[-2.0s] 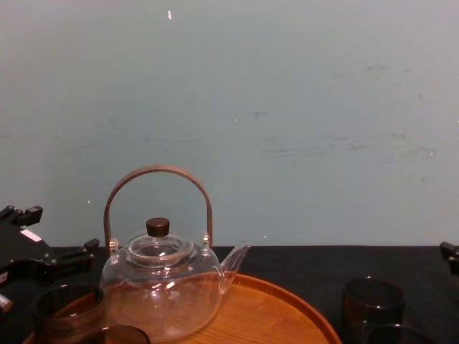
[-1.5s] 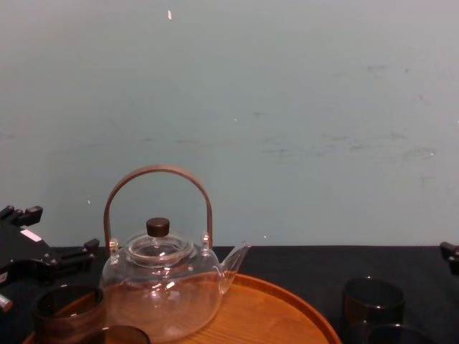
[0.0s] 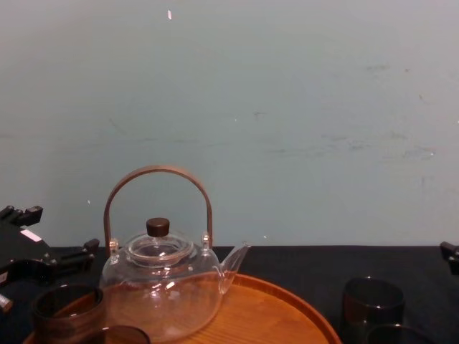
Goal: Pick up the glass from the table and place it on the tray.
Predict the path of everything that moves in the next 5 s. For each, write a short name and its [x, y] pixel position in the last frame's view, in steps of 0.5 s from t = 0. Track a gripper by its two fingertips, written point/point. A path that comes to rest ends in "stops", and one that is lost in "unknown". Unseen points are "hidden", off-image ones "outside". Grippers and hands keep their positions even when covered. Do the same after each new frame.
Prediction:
right gripper: [444, 249]/[458, 221] [450, 267]/[458, 238] [455, 291]/[458, 261] outside outside outside outside [380, 343]/[418, 343] [372, 343]/[411, 343] [372, 343]/[410, 343] [368, 343]/[404, 341]

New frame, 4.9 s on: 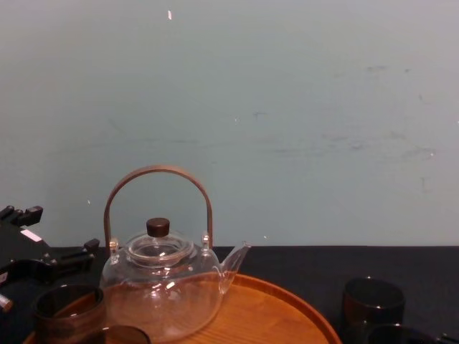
dark tinted glass: [399, 338] [379, 333] [298, 334] [266, 336] [247, 338] [248, 340] [245, 342] stops
right gripper: [373, 343]/[409, 343] [348, 343]/[386, 331] [273, 343]/[313, 333] [242, 343]/[282, 336] [224, 343]/[263, 341] [224, 343]/[265, 343] [219, 343]/[268, 340] [260, 332]/[308, 277] [352, 328]/[400, 285] [401, 319]/[447, 289] [382, 318]/[430, 294]

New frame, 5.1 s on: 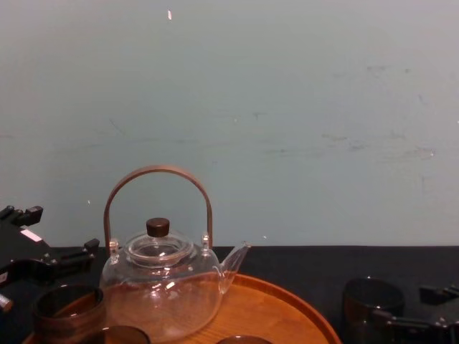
dark tinted glass: [372, 315] [372, 315] [372, 315] [373, 315] [374, 312] [366, 304] [353, 293] [339, 282] [323, 279] [307, 285] [294, 293]
right gripper: [375, 319]/[424, 295] [354, 315]/[399, 291] [347, 312]/[392, 290] [347, 311]/[390, 290] [348, 307]/[391, 287] [340, 299]/[384, 278] [327, 289]/[370, 265] [314, 279]/[357, 253] [298, 276]/[340, 250] [281, 283]/[324, 256] [268, 292]/[311, 264]

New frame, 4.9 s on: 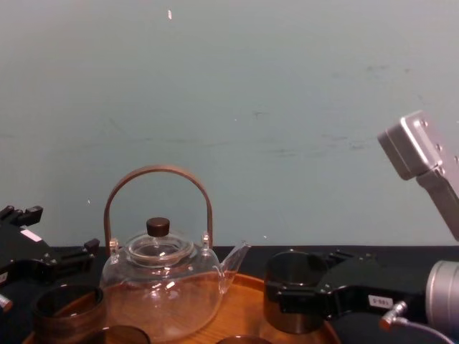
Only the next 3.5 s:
dark tinted glass: [296, 292] [290, 299] [290, 305] [285, 317] stops
right gripper: [269, 291]/[312, 262] [264, 298]/[307, 270] [263, 305]/[305, 274] [263, 305]/[309, 271] [266, 297]/[311, 262] [286, 252]/[333, 221] [374, 246]/[418, 219] [421, 263]/[458, 235]

